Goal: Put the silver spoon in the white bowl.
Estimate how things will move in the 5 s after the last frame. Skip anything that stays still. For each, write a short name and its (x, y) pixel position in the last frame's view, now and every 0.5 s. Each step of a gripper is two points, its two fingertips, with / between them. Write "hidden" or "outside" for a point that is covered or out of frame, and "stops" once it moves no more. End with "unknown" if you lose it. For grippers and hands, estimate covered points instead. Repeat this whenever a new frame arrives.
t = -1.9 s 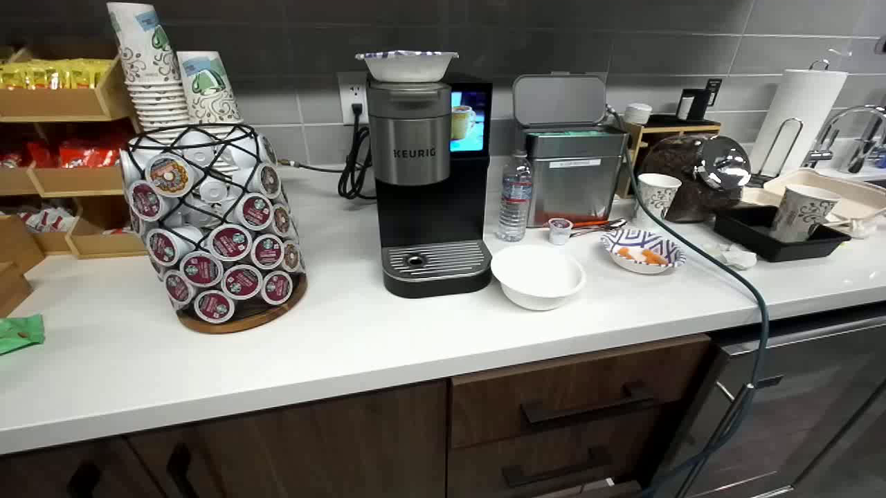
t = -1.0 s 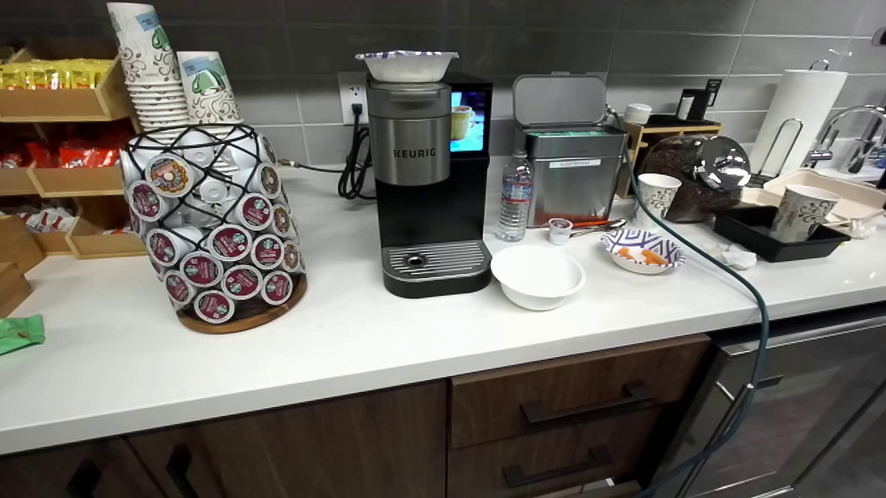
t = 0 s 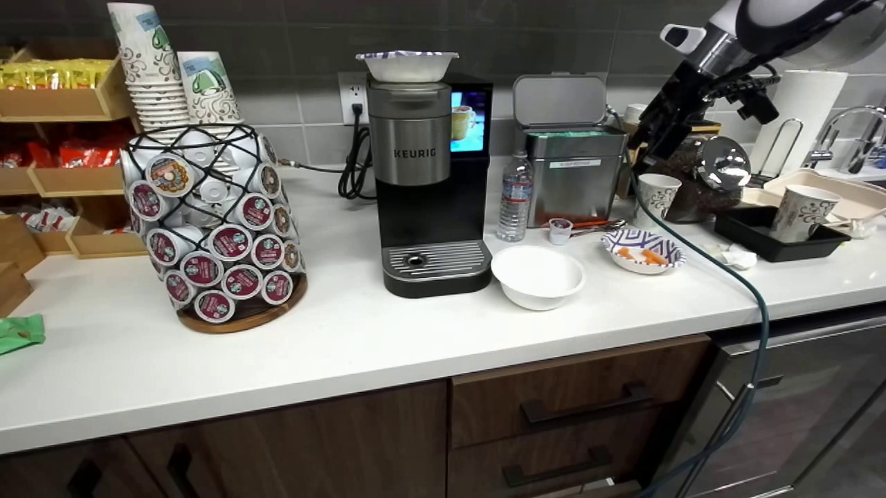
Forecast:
gripper: (631, 149)/(637, 172) (621, 157)/(627, 178) (602, 200)/(602, 219) (608, 216)/(604, 235) (609, 215)/(603, 233) (602, 217)/(591, 234) (599, 225)/(587, 242) (596, 222)/(585, 240) (588, 232)/(582, 245) (586, 236)/(582, 244) (586, 234)/(584, 237)

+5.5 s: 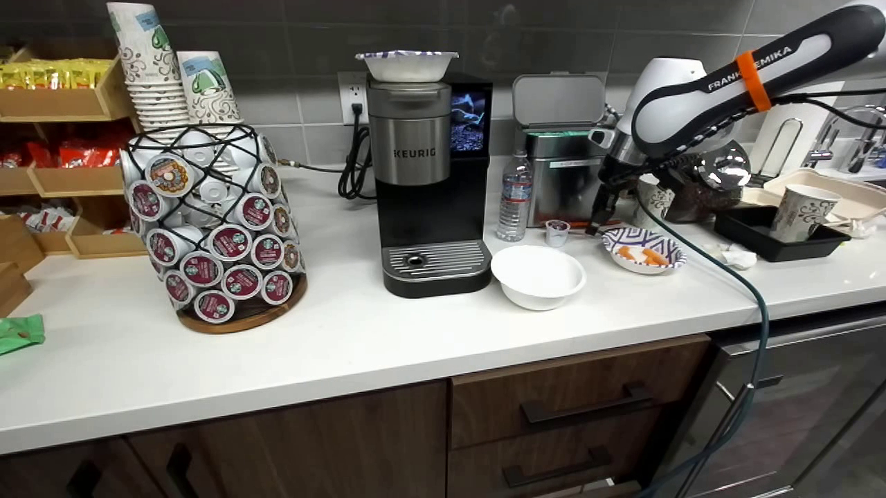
silver spoon: (590, 228) (593, 218) (594, 208) (582, 204) (571, 199) (549, 215) (524, 238) (514, 262) (516, 275) stops
gripper: (591, 232)/(591, 234) (592, 217)/(593, 219) (597, 207)/(598, 209) (580, 185)/(581, 186) (566, 201)/(568, 202) (550, 216)/(552, 218) (519, 236)/(521, 238) (513, 266)/(515, 268) (514, 268)/(520, 275) (525, 207)/(542, 223) (581, 222)/(615, 239)

